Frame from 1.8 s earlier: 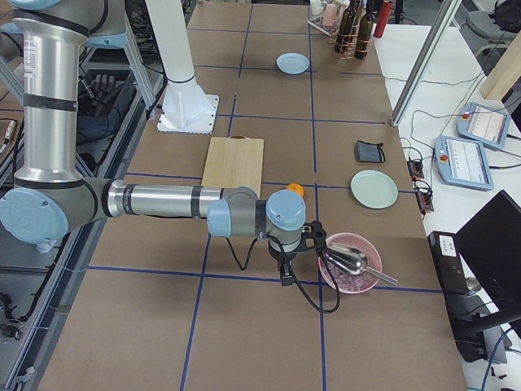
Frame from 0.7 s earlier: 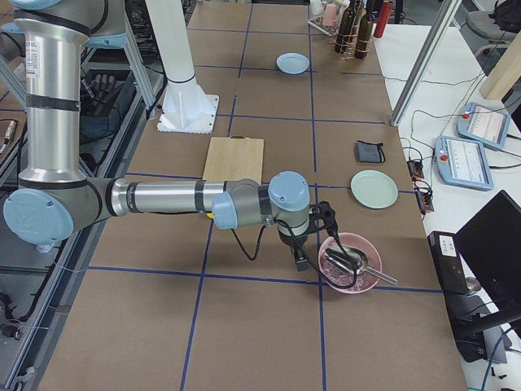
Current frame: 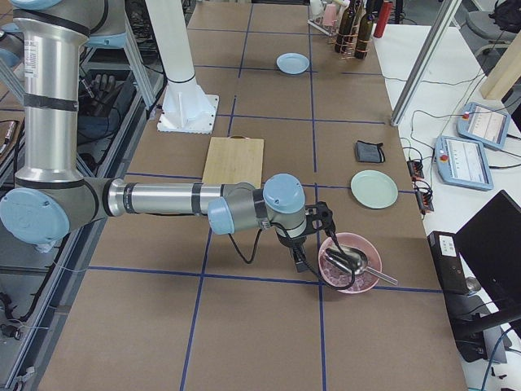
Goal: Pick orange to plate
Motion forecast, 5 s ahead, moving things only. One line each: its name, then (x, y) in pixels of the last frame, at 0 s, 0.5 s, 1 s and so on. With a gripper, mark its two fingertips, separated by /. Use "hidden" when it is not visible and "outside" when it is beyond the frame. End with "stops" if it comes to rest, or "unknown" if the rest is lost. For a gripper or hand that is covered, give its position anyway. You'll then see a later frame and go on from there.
light blue plate: (293, 63) (293, 63) (293, 63) (293, 63) (292, 64) (291, 65) (291, 74) (292, 91) (293, 108) (293, 112) (292, 116)
robot's left gripper: outside (305, 11)/(299, 18) (298, 34)/(296, 37) (292, 50)/(291, 53) (291, 54)/(291, 57) (291, 56)/(291, 56) (292, 57)/(292, 58) (300, 75)/(300, 75) (293, 97)/(293, 97) (292, 104)/(292, 104) (294, 95)/(293, 101)

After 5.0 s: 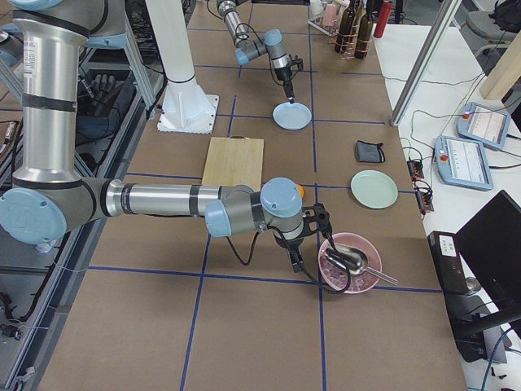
robot's left gripper: (293, 98)/(292, 102) (306, 50)/(301, 59) (315, 6)/(308, 14) outside outside stops
robot's right gripper: (290, 237)/(298, 264) (295, 213)/(304, 239) (305, 180)/(314, 204) (309, 167)/(317, 188) (300, 170)/(306, 189) (295, 174)/(300, 191) (294, 179)/(299, 196) stops

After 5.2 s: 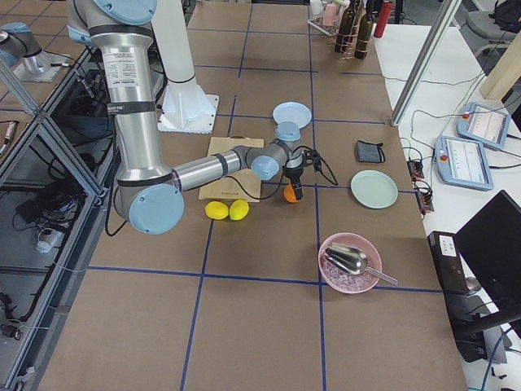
orange: (293, 193) (295, 171) (298, 148) (300, 126) (297, 121) (293, 117) stops
robot's right gripper: (294, 182)/(299, 199) (291, 186)/(296, 201) (293, 176)/(298, 189) (300, 126)/(302, 138) (297, 105)/(296, 115) (292, 109)/(290, 118) (291, 110)/(289, 121) (296, 105)/(295, 117) (314, 106)/(316, 120) (324, 143)/(332, 160) (312, 205)/(323, 227)

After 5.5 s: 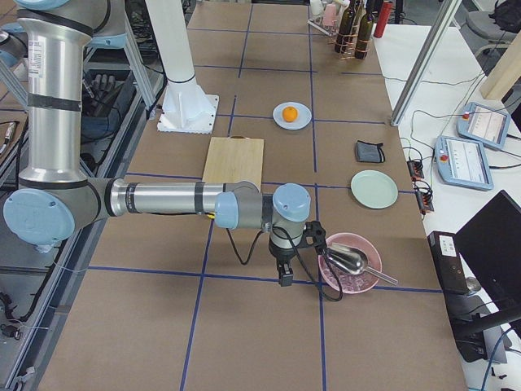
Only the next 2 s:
robot's right gripper: (276, 254)/(282, 282) (269, 261)/(272, 290) stops

